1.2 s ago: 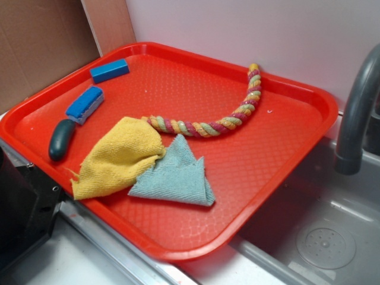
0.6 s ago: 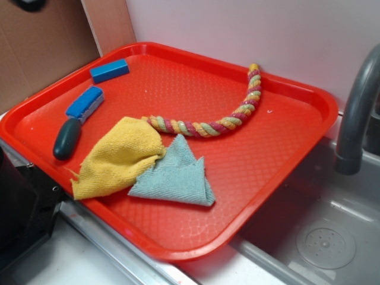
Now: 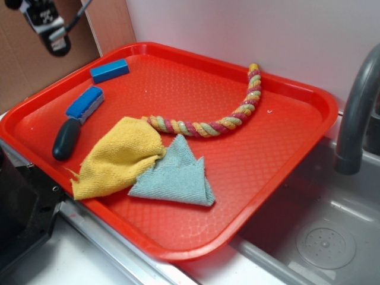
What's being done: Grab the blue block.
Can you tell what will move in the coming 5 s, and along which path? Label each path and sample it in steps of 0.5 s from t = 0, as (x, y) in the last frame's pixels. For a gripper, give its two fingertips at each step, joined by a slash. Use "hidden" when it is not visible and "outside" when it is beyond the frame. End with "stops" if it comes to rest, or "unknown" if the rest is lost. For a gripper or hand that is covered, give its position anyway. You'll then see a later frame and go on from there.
robot's right gripper: (47, 31)/(63, 48) (46, 38)/(60, 56) (57, 38)/(72, 57) (91, 51)/(105, 69) (96, 51)/(110, 70) (103, 53)/(115, 73) (118, 58)/(129, 78) (123, 61)/(134, 81) (125, 66)/(136, 86) (110, 65)/(112, 83) (105, 58)/(103, 78)

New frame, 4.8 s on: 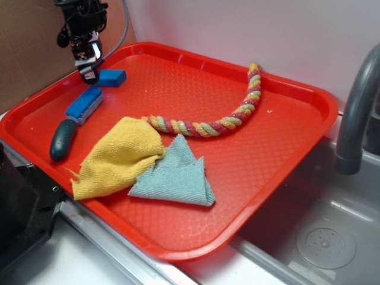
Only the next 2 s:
blue block: (107, 77) (107, 77) (107, 75) (105, 64) (100, 49)
robot's right gripper: (102, 58)/(101, 76) (114, 66)/(111, 87) (119, 67)/(118, 85) (113, 69)/(120, 82) (103, 43)/(123, 49)

